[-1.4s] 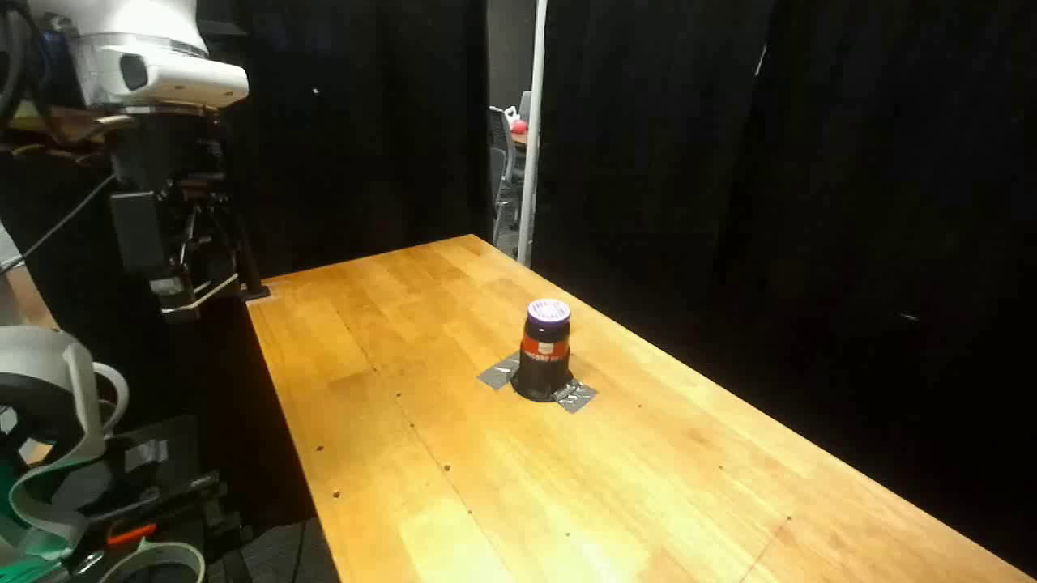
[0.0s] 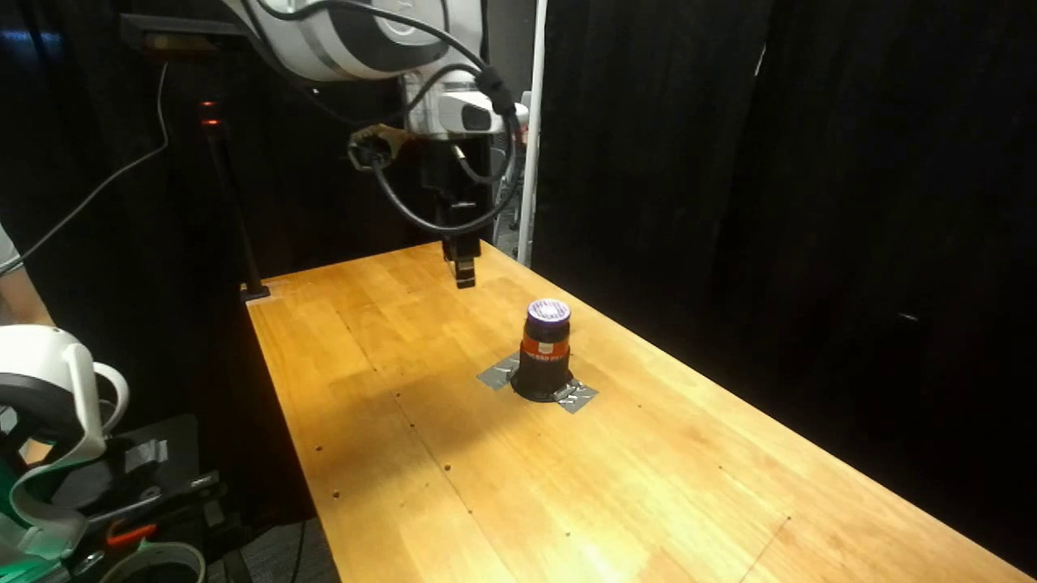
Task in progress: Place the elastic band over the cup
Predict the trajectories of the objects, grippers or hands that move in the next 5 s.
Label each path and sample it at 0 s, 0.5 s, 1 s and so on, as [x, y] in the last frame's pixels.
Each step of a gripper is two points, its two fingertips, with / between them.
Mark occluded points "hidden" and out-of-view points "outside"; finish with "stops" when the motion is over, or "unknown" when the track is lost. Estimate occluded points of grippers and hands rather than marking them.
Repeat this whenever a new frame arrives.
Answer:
thin elastic band: [460, 267] [522, 287] [553, 293] [564, 310] [552, 319] [543, 325] [539, 330] [534, 333] stops
gripper: [467, 285]/[453, 260] [533, 304]/[511, 282] [568, 303]/[546, 284] [578, 324]/[556, 304] [565, 339]/[540, 316] [551, 343]/[521, 318] [538, 356]/[509, 331] [515, 354]/[504, 343] [501, 358]/[498, 354] [492, 358]/[491, 354] [504, 351]/[504, 346]

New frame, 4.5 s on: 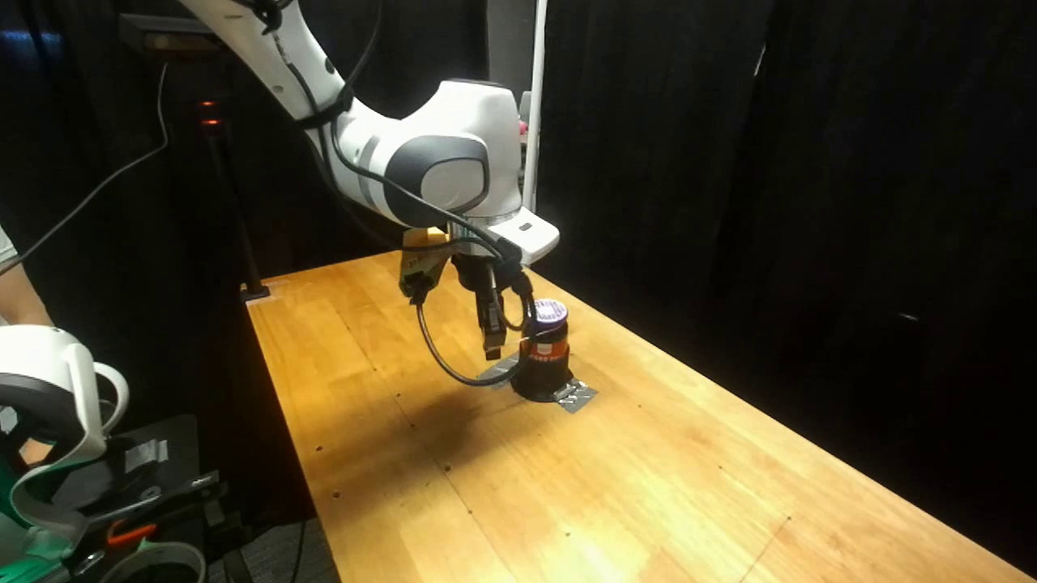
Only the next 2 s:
thin elastic band: [527, 337] [528, 336] [530, 327] [528, 323] [545, 327]
gripper: [492, 357]/[491, 353] [505, 350]/[505, 346] [529, 339]/[529, 333] [529, 324]/[530, 319] [527, 315]/[528, 309]

